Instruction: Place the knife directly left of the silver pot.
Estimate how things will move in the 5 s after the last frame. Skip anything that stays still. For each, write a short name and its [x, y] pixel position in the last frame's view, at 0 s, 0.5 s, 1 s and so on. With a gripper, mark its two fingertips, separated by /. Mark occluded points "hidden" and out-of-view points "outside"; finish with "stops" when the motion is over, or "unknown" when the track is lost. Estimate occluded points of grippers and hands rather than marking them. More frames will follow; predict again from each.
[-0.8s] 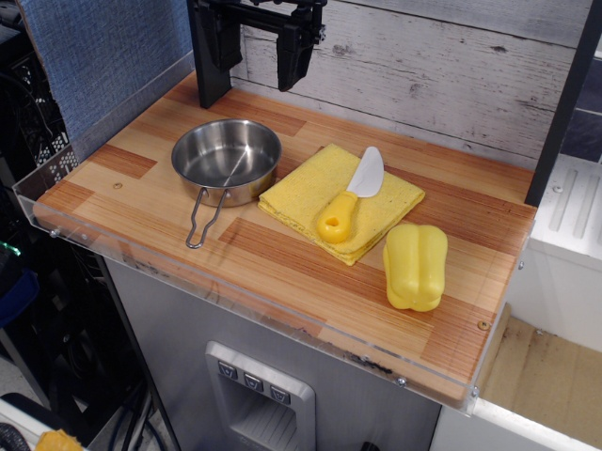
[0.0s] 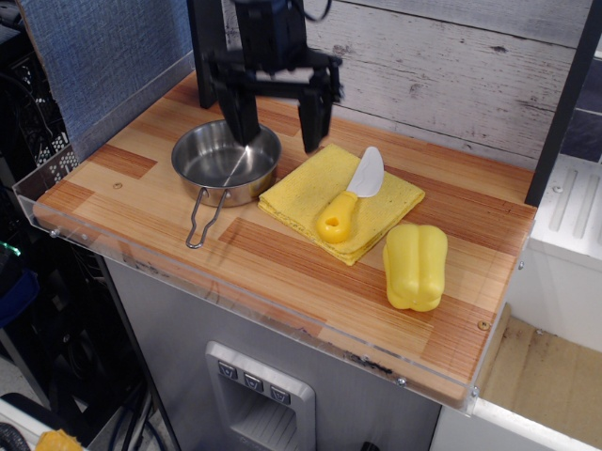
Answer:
toy knife with yellow handle: [351, 195] [351, 195] [351, 195] [351, 195] [350, 195] [350, 195] [349, 195] [295, 111] [212, 50] [142, 57] [144, 105]
black robot gripper: [245, 144]/[312, 151] [274, 199]/[341, 212] [282, 212]/[346, 228] [285, 215]/[346, 233] [293, 220]/[347, 236] [301, 225]/[347, 239] [309, 229]/[347, 242] [253, 146]/[291, 155] [166, 84]/[201, 91] [91, 83]/[120, 95] [94, 127]/[121, 140]

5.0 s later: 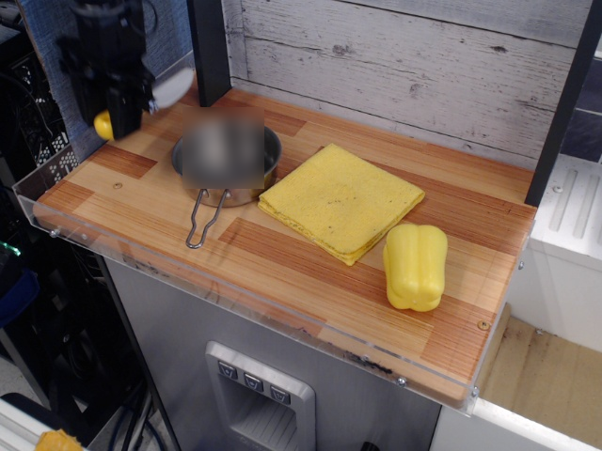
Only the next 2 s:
toy knife with yellow handle: [144, 105] [145, 135] [146, 143] stops
black robot gripper: [94, 127]/[121, 140] [100, 157]/[127, 170] [95, 160]/[136, 180] [104, 107]/[153, 126] [145, 79]/[212, 86]

